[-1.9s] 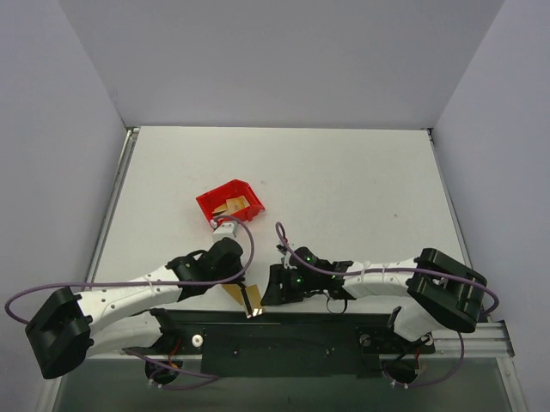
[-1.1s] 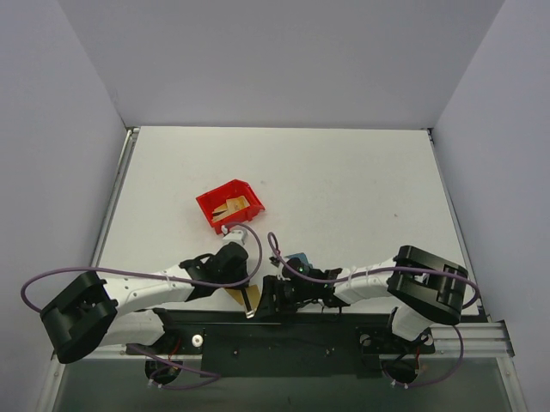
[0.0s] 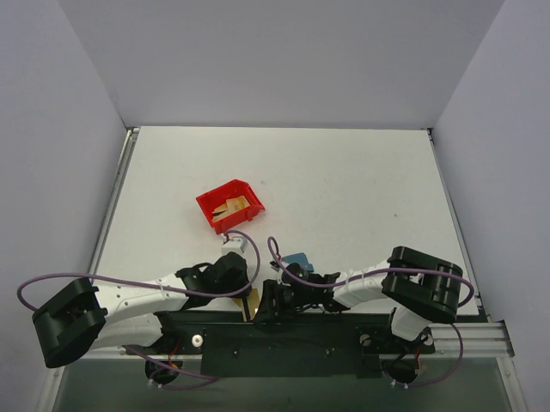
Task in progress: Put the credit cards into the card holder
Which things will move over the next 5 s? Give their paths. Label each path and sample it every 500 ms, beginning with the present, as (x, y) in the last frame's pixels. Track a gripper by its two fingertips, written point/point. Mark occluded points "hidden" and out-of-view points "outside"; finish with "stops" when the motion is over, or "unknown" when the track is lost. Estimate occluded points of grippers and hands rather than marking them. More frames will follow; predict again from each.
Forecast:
gold credit card with black stripe: (251, 305) (249, 305) (250, 305) (252, 294) (263, 260) (266, 245) (269, 233) (269, 229) (271, 231) (274, 234) (278, 238)
robot's left gripper: (250, 287)/(250, 287) (249, 287)/(249, 287) (249, 287)/(249, 287) (244, 272)/(256, 272) (232, 240)/(249, 239) (238, 219)/(251, 221) (251, 224)/(261, 228) (262, 229)/(266, 231) (266, 232)/(266, 232) (267, 234)/(267, 234) (273, 240)/(273, 240)
robot's right gripper: (254, 320)/(265, 320) (252, 319)/(259, 320) (257, 317)/(259, 318) (258, 308)/(259, 308) (267, 276)/(269, 276) (276, 249)/(277, 249) (277, 247)/(278, 247) (277, 246)/(277, 246) (277, 249)/(277, 249) (285, 250)/(288, 247) (284, 238)/(287, 235)

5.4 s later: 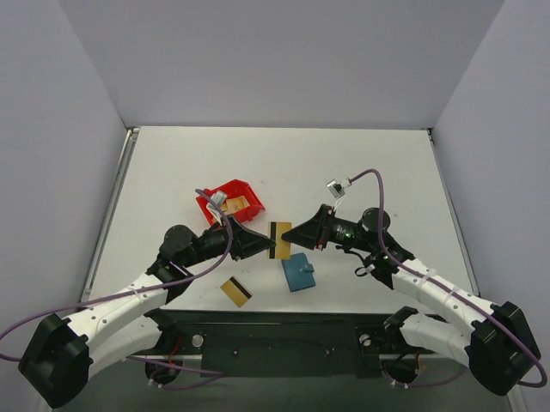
gold credit card with black stripe: (280, 240) (280, 237) (281, 237) (294, 239) (302, 256) (312, 261) (316, 263) (314, 264) (313, 265) (308, 263) (299, 262)
robot's left gripper: (275, 241)/(275, 241) (274, 237)/(274, 237) (274, 236)/(275, 237) (268, 239)/(277, 241) (282, 267)/(282, 267) (292, 269)/(292, 269) (292, 270)/(292, 270) (292, 271)/(292, 271) (289, 272)/(289, 272) (284, 274)/(284, 274) (283, 276)/(283, 276)
robot's right gripper: (283, 234)/(285, 233) (281, 235)/(283, 233) (282, 235)/(282, 235) (299, 231)/(301, 231) (301, 260)/(303, 260) (311, 258)/(313, 258) (316, 260)/(318, 259) (313, 264)/(315, 264) (312, 265)/(314, 265) (308, 263)/(310, 263) (297, 262)/(298, 262)

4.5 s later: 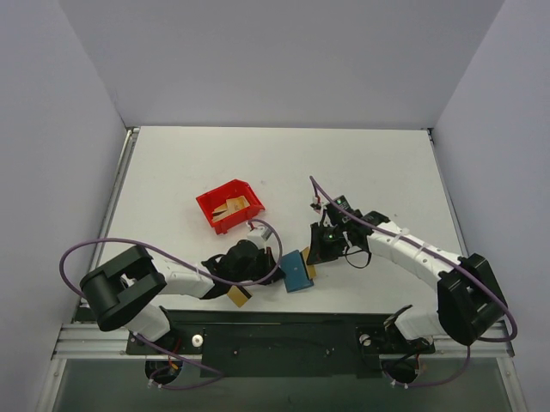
gold credit card with black stripe: (308, 263) (298, 262) (295, 267) (288, 272) (287, 271) (286, 271) (289, 269) (299, 262) (306, 260) (300, 265) (294, 266)
blue card holder: (297, 271) (297, 270) (294, 270) (291, 270) (288, 270) (285, 270) stops
robot's left gripper: (284, 274)/(284, 274) (283, 276)/(283, 276) (283, 274)/(283, 274) (262, 265)/(262, 265) (275, 247)/(275, 247) (279, 260)/(279, 260) (276, 271)/(276, 271) (279, 270)/(279, 270) stops
robot's right gripper: (307, 263)/(309, 263) (296, 263)/(298, 263) (288, 268)/(289, 268) (287, 272)/(289, 272) (285, 270)/(287, 270) (285, 270)/(287, 270) (285, 269)/(287, 269) (299, 256)/(301, 256) (305, 259)/(307, 259) (299, 265)/(301, 265) (295, 265)/(297, 265)

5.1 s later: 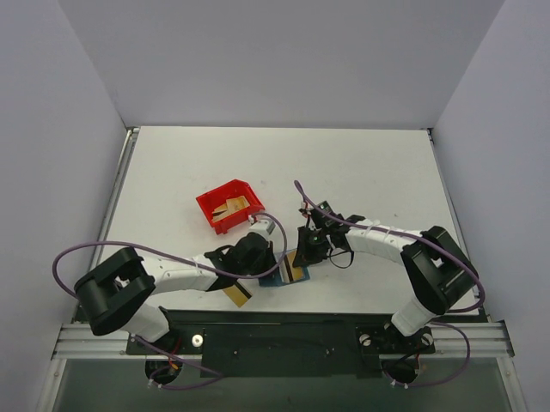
gold credit card with black stripe: (293, 266) (293, 266) (293, 266) (294, 265) (301, 262) (307, 260) (306, 260) (304, 259) (304, 264) (301, 264) (297, 265)
robot's right gripper: (294, 266)/(296, 266) (292, 265)/(295, 266) (292, 266)/(294, 266) (293, 264)/(296, 264) (303, 259)/(305, 259) (307, 259)/(309, 259) (306, 260)/(308, 260) (303, 258)/(305, 258) (304, 264)/(306, 264) (298, 263)/(300, 263) (294, 264)/(296, 265)

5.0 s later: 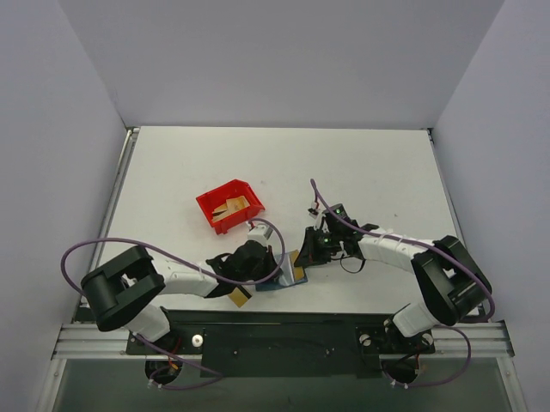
gold credit card with black stripe: (297, 265) (290, 260) (286, 261) (271, 271) (269, 271) (274, 268) (285, 266) (293, 267) (292, 268) (294, 267) (296, 261)
blue card holder: (280, 271) (278, 273) (279, 273) (275, 275) (271, 277) (276, 273) (285, 265) (289, 264) (287, 266) stops
robot's left gripper: (280, 271)/(280, 271) (276, 273)/(276, 273) (278, 263)/(278, 263) (265, 251)/(265, 251) (250, 275)/(250, 275) (257, 277)/(257, 277) (265, 273)/(265, 273) (269, 267)/(269, 267) (266, 257)/(266, 257) stops
robot's right gripper: (294, 264)/(296, 265) (289, 260)/(291, 260) (285, 260)/(286, 261) (270, 270)/(271, 270) (268, 270)/(270, 271) (270, 267)/(272, 267) (289, 263)/(291, 263) (294, 266)/(296, 266) (289, 272)/(291, 273) (294, 264)/(296, 265) (293, 260)/(295, 261)

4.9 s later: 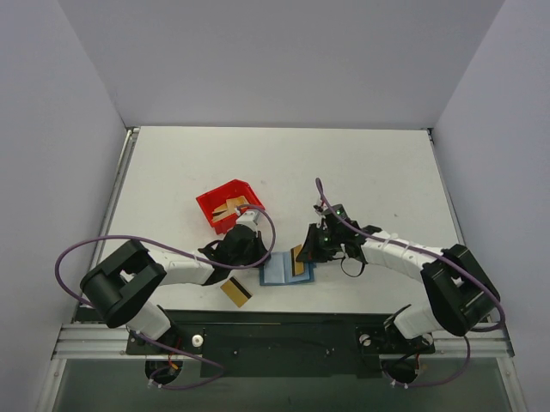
gold credit card with black stripe: (297, 260) (290, 265) (287, 267) (285, 266) (283, 266) (280, 267) (278, 267) (275, 267) (273, 267) (275, 267) (283, 267)
robot's left gripper: (268, 255)/(268, 255) (268, 256)/(268, 256) (260, 260)/(260, 260) (252, 266)/(252, 266) (256, 264)/(256, 264) (256, 264)/(256, 264) (256, 264)/(256, 264) (247, 262)/(247, 262) (262, 268)/(262, 268) (269, 267)/(269, 267) (272, 268)/(272, 268)
robot's right gripper: (296, 259)/(298, 260) (290, 264)/(292, 264) (286, 265)/(288, 266) (286, 265)/(287, 266) (283, 266)/(285, 266) (280, 266)/(281, 266) (276, 267)/(278, 268) (274, 267)/(276, 268) (274, 267)/(275, 268) (273, 265)/(276, 267) (282, 262)/(292, 265)

